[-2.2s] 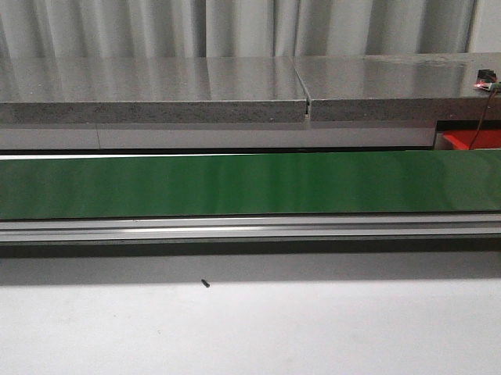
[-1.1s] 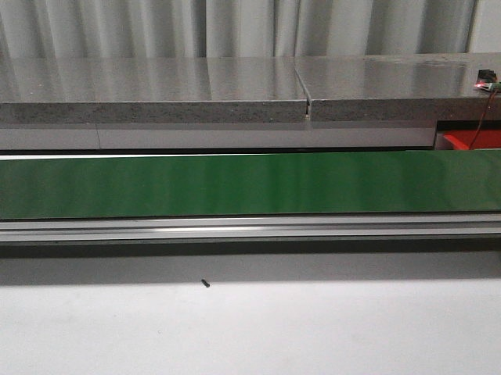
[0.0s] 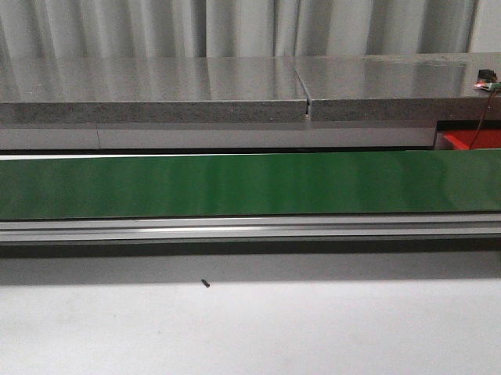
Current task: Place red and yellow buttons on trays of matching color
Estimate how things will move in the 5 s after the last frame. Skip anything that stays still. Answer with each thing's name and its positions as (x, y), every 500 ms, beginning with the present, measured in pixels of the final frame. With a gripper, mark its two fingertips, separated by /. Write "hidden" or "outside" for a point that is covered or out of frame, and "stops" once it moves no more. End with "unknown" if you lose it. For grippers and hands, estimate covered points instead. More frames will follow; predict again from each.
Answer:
yellow push button: hidden hidden hidden (1, 192) (20, 184) (40, 176) (59, 168) (88, 167) (117, 166) (149, 166) (181, 165)

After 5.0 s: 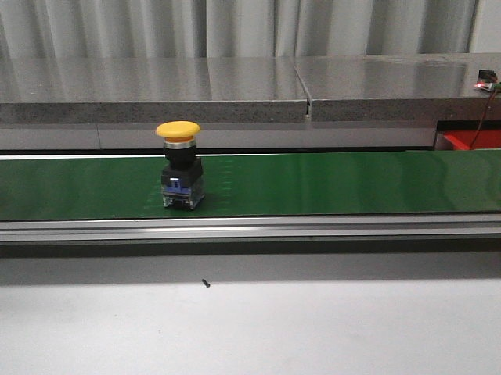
yellow push button: (181, 165) (210, 164) (240, 164) (269, 163) (298, 163) (329, 162) (361, 162) (388, 160) (421, 141) (445, 114) hidden
yellow push button with yellow tab: hidden hidden hidden hidden (16, 163) (34, 163) (62, 162) (90, 161) (119, 161) (147, 160) (175, 159)
robot's right gripper: outside outside outside outside outside outside (430, 56)/(493, 59) (377, 113)/(436, 112) (386, 139)/(420, 136) (499, 61)/outside outside

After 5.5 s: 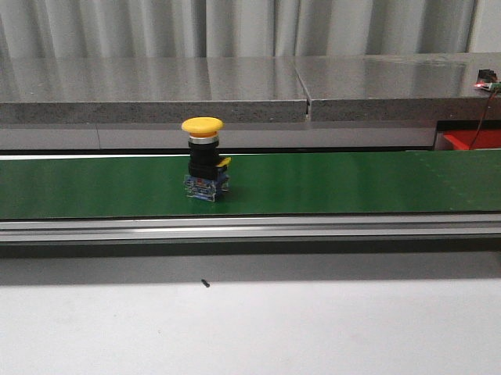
yellow push button with yellow tab: (205, 159) (236, 159) (265, 158) (293, 158) (320, 157) (348, 156) (378, 156) (423, 139) (479, 112) hidden hidden
robot's right gripper: outside outside outside outside outside (431, 86)/(468, 77) (389, 138)/(422, 126) (382, 147)/(403, 139) (459, 98)/(487, 96) outside outside

